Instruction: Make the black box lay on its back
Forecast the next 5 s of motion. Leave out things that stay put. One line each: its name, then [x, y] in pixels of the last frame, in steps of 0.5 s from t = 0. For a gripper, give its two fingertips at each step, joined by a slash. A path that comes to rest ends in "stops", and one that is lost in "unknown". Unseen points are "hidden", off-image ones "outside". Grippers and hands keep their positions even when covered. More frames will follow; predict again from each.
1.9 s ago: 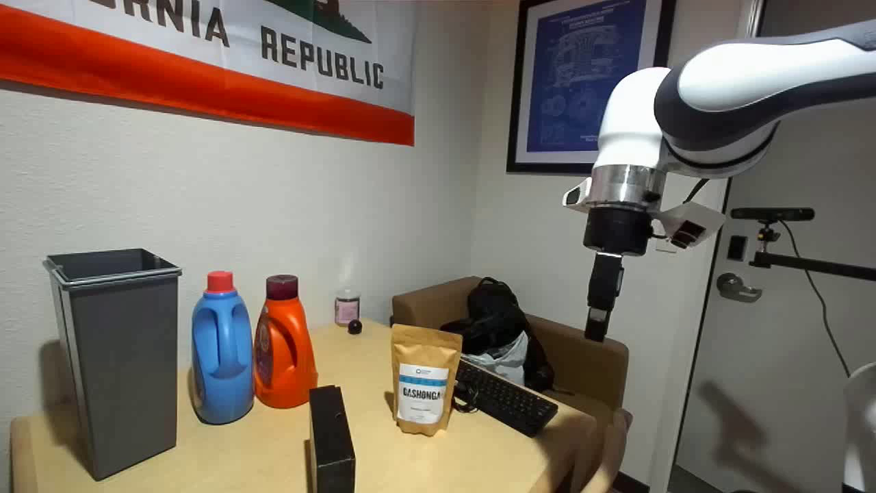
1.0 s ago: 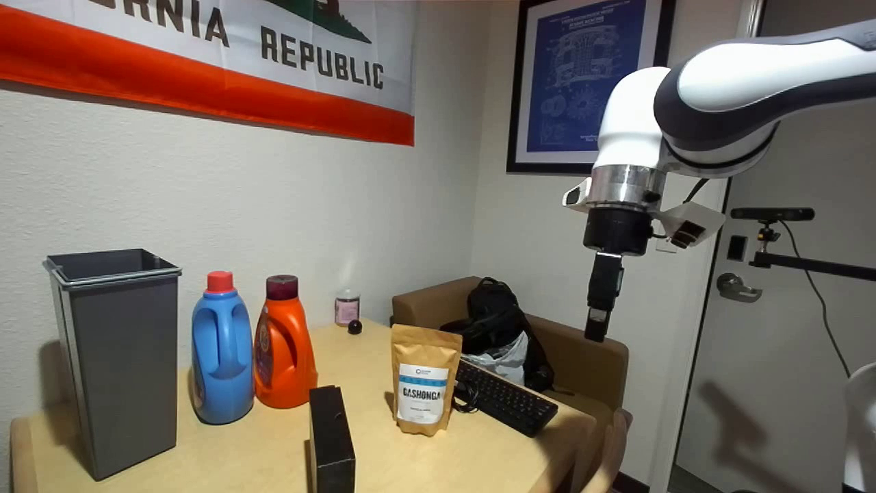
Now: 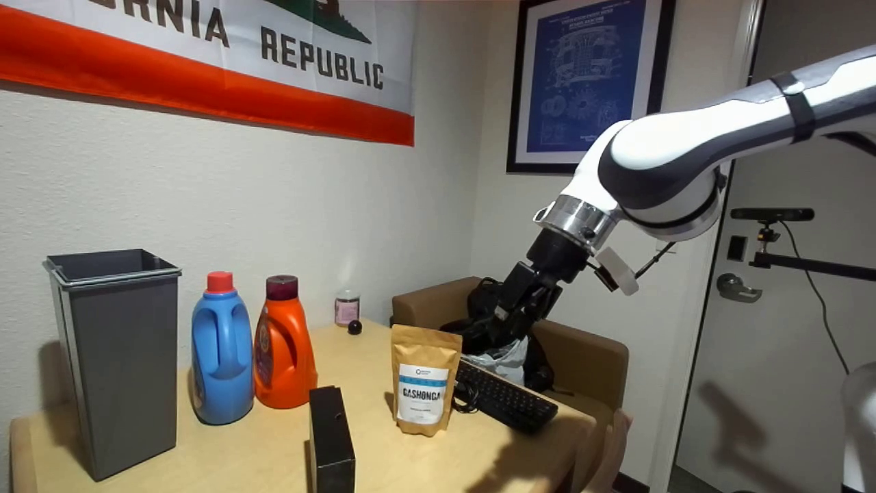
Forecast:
gripper: [514, 335]/[493, 332] [509, 345]/[487, 343] [465, 350]/[439, 350] [425, 350]/[396, 358] [421, 352]/[391, 361] [391, 373]/[352, 369] [388, 387]/[345, 384] [381, 389]/[336, 391] [369, 395]/[324, 399] [362, 412]/[315, 417] [347, 428]/[299, 435]

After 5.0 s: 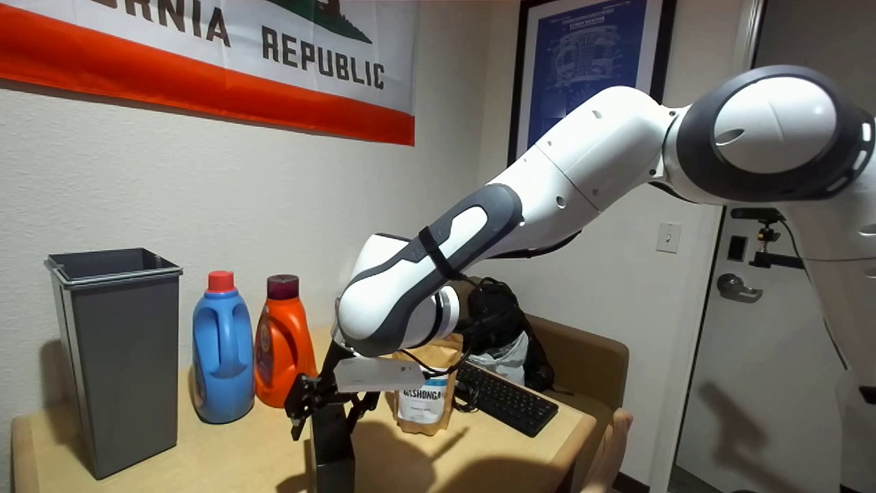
black box: [331, 446] [308, 449] [258, 449] [277, 439] [282, 439] [280, 442] [281, 446] [286, 451] stops
gripper: [347, 428]/[299, 435] [326, 429]/[298, 432] [283, 434]/[255, 429] [303, 416]/[285, 401] [330, 429]/[313, 415] [323, 431]/[305, 418] [305, 431]/[292, 413] [316, 442]/[303, 423] [318, 444]/[304, 426] [318, 434]/[302, 420] [319, 433]/[304, 418]

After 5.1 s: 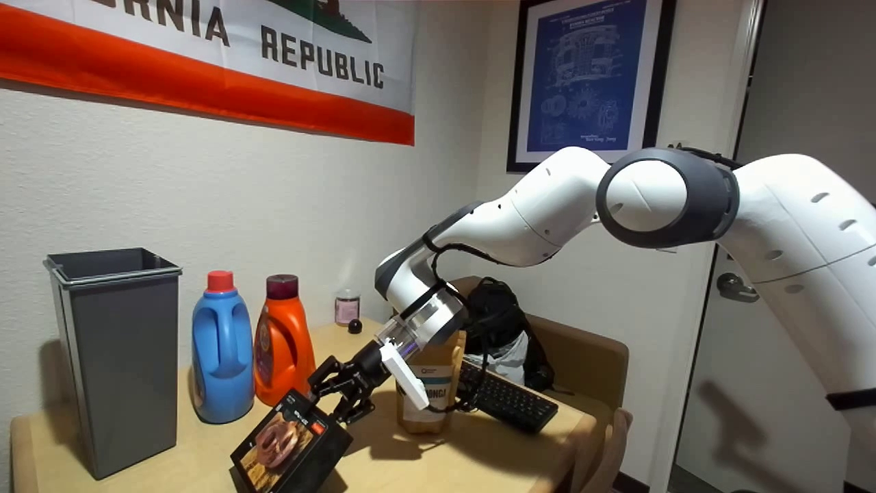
black box: [289, 448] [291, 448] [294, 449] [299, 453] [305, 460] stops
gripper: [319, 433]/[304, 418] [322, 433]/[305, 418] [328, 437]/[311, 424] [335, 438]/[316, 426] [356, 443]/[323, 428] [356, 430]/[321, 421] [342, 372]/[305, 373] [366, 339]/[326, 348] [407, 324]/[365, 336] [443, 347]/[402, 362] [470, 368]/[430, 387]

